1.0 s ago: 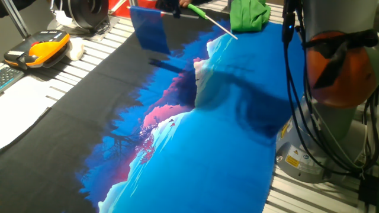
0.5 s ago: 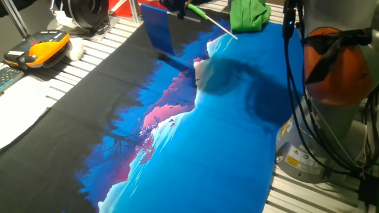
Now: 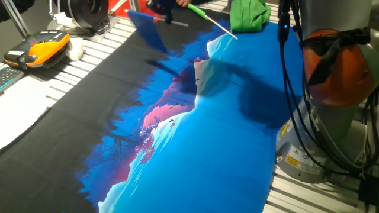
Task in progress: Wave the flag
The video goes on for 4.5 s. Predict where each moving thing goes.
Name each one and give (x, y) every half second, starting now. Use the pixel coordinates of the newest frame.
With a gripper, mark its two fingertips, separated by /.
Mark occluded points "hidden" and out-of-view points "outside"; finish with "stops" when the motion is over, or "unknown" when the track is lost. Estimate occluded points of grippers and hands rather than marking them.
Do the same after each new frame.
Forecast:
blue flag on white stick: (149, 29) (135, 39) (123, 50) (115, 64) (114, 77) (124, 106) stops
gripper: (169, 23)/(170, 22) (158, 29)/(159, 28) (150, 33)/(151, 32) (145, 44)/(145, 43) (144, 46)/(144, 45) (143, 49)/(145, 45) (142, 49)/(145, 45) (144, 46)/(144, 46) (144, 47)/(144, 47) (144, 50)/(144, 50)

